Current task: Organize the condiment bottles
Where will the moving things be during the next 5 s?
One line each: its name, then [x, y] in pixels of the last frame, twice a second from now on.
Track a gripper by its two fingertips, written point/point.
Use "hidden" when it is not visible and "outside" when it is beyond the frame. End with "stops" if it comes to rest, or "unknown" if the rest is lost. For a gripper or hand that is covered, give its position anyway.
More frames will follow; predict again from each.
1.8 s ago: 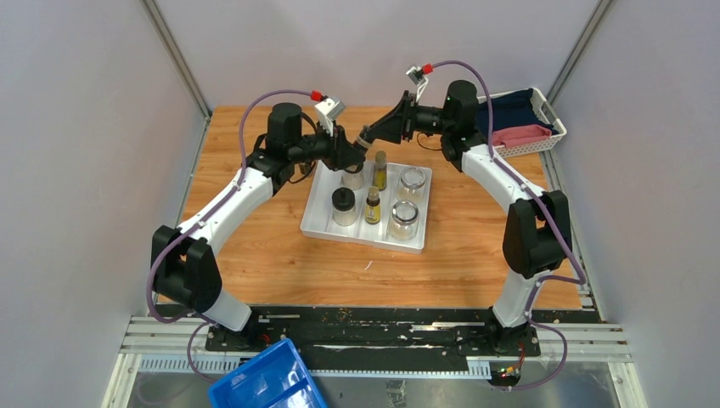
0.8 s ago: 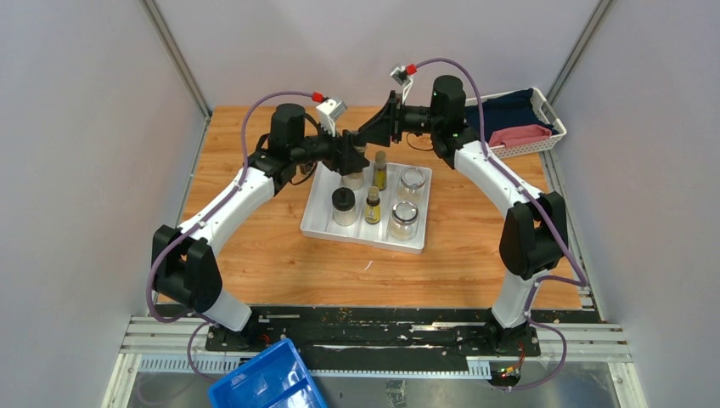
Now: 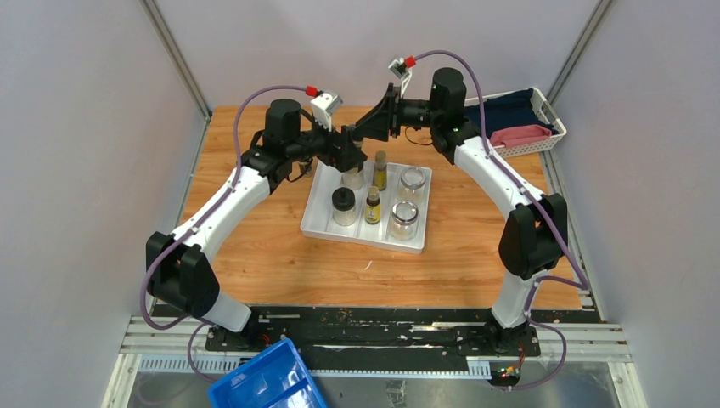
small dark-capped spice jar: [351, 139] [349, 135] [348, 131] [341, 128] [335, 125] [327, 136] [319, 151] [322, 155] [326, 158] stops
robot's left gripper: [348, 144]/[366, 156] [344, 143]/[366, 157] [330, 138]/[356, 152] [332, 147]/[357, 159] [319, 141]/[347, 153] [280, 157]/[314, 158] [262, 172]/[294, 165] [259, 177]/[290, 169] stops
robot's right gripper: [352, 132]/[355, 125] [351, 132]/[353, 125] [347, 124]/[349, 117] [343, 122]/[345, 116] [333, 117]/[336, 111] [326, 114]/[330, 108] [314, 139]/[319, 130] [311, 146]/[317, 135] [315, 149]/[322, 139] stops

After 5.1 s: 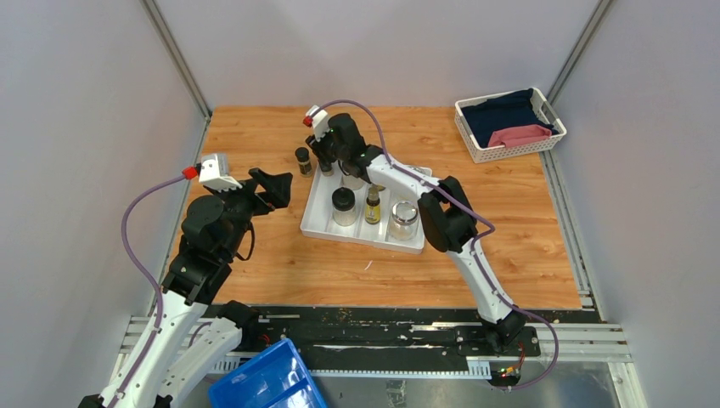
small dark-capped spice jar: [325, 161] [326, 163] [326, 164] [326, 167] [326, 169] [326, 170] [326, 173] [323, 186] [323, 186] [324, 183] [326, 180]
robot's left gripper: [260, 179]/[290, 172] [259, 181]/[289, 175] [259, 184]/[289, 177] [259, 184]/[289, 177] [259, 184]/[289, 177] [260, 184]/[290, 177] [260, 184]/[290, 176] [262, 184]/[291, 176] [266, 186]/[297, 177] [291, 203]/[321, 200] [302, 203]/[329, 203]
robot's right gripper: [315, 152]/[323, 143] [320, 156]/[329, 147] [319, 158]/[328, 149] [318, 160]/[327, 151] [318, 161]/[327, 152] [315, 166]/[328, 151] [315, 165]/[328, 149] [315, 161]/[328, 146] [319, 156]/[333, 142] [359, 91]/[381, 84] [365, 112]/[386, 105]

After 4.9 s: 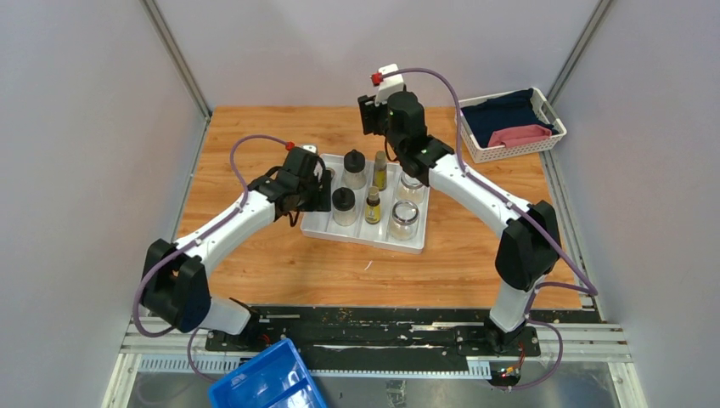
small dark-capped spice jar: [326, 180] hidden hidden hidden hidden hidden hidden hidden [326, 147] [334, 159] [342, 176]
robot's left gripper: [300, 203]/[328, 204] [306, 200]/[330, 201] [311, 192]/[327, 193] [316, 189]/[330, 190] [314, 189]/[328, 190] [318, 194]/[328, 194] [318, 193]/[328, 193] [316, 172]/[327, 171] [310, 164]/[321, 164] [321, 178]/[331, 181] [326, 192]/[335, 195]
robot's right gripper: [364, 110]/[386, 102] [367, 106]/[389, 99] [367, 110]/[388, 103] [366, 109]/[386, 102] [365, 112]/[385, 104] [363, 112]/[383, 105] [363, 112]/[382, 105] [364, 118]/[383, 109] [369, 149]/[384, 130] [373, 176]/[381, 151] [355, 210]/[352, 187]

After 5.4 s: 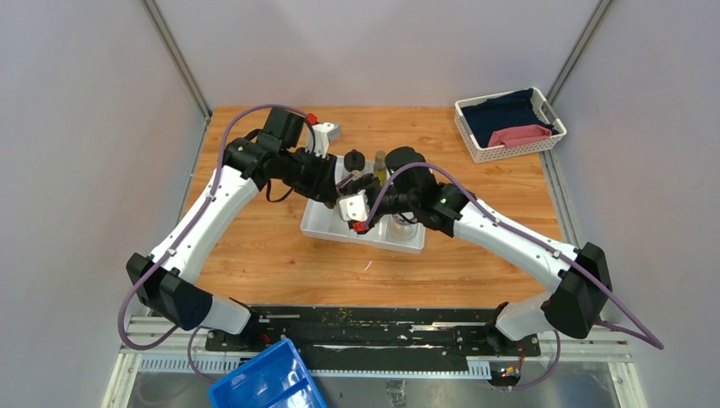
small dark-capped spice jar: [348, 183] [348, 185] [347, 185] [347, 186] hidden hidden [332, 150] [332, 129] [330, 128] [328, 131] [326, 139]
robot's left gripper: [330, 196]/[339, 200] [333, 201]/[341, 205] [333, 201]/[342, 206] [332, 198]/[341, 202] [323, 187]/[342, 195] [288, 163]/[314, 166] [284, 156]/[309, 153] [297, 144]/[320, 143] [313, 137]/[335, 138] [319, 133]/[339, 134] [312, 124]/[331, 125]
robot's right gripper: [344, 213]/[338, 191] [341, 209]/[335, 188] [340, 209]/[335, 194] [339, 207]/[334, 191] [337, 204]/[333, 189] [329, 188]/[327, 172] [329, 158]/[332, 143] [327, 136]/[334, 125] [322, 136]/[328, 126] [322, 139]/[327, 129] [317, 152]/[321, 141]

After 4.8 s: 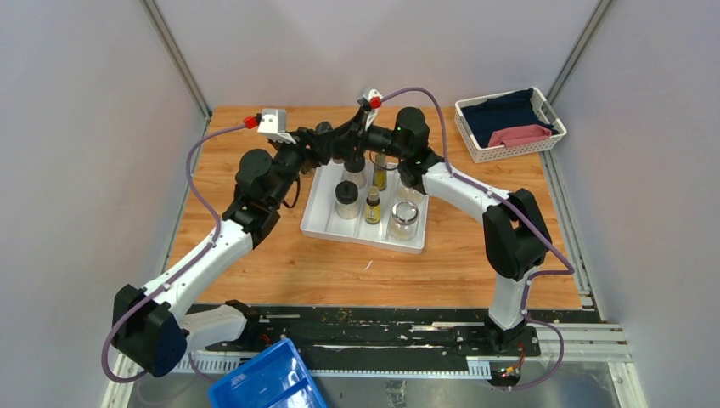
small dark-capped spice jar: [327, 135] [325, 141] [324, 144] [323, 145] [323, 145] [324, 142] [325, 138] [326, 139] [327, 142] [331, 158] [328, 166]
robot's left gripper: [316, 129]/[335, 130] [311, 125]/[329, 126] [311, 132]/[329, 133] [314, 133]/[331, 134] [311, 137]/[332, 137] [319, 135]/[330, 135] [319, 129]/[330, 129] [318, 126]/[330, 127] [318, 128]/[330, 129] [321, 140]/[333, 140] [319, 150]/[331, 149]
robot's right gripper: [321, 145]/[326, 135] [315, 154]/[319, 143] [315, 154]/[319, 143] [316, 155]/[320, 144] [316, 154]/[320, 143] [318, 152]/[323, 141] [317, 149]/[325, 133] [318, 148]/[328, 129] [324, 146]/[336, 127] [347, 135]/[362, 117] [365, 121]/[383, 102]

